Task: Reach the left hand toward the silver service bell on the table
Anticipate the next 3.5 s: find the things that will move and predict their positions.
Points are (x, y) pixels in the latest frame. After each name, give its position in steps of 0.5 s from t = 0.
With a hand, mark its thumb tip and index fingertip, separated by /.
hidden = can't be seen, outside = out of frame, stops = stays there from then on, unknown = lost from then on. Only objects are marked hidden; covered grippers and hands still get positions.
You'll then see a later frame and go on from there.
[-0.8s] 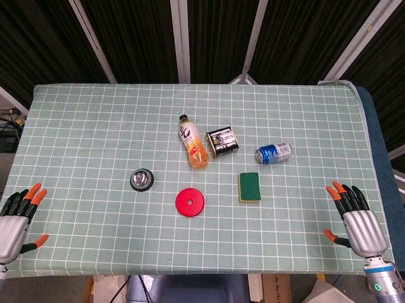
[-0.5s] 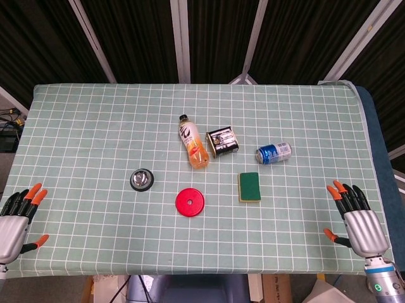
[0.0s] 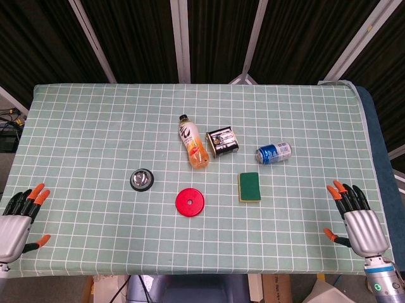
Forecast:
left robot hand: (49, 235)/(49, 191) (72, 216)/(80, 181) (113, 198)/(128, 173) (132, 194)/(147, 172) (126, 198)/(141, 174) (102, 208)/(112, 177) (79, 219)/(83, 181) (55, 230)/(54, 184)

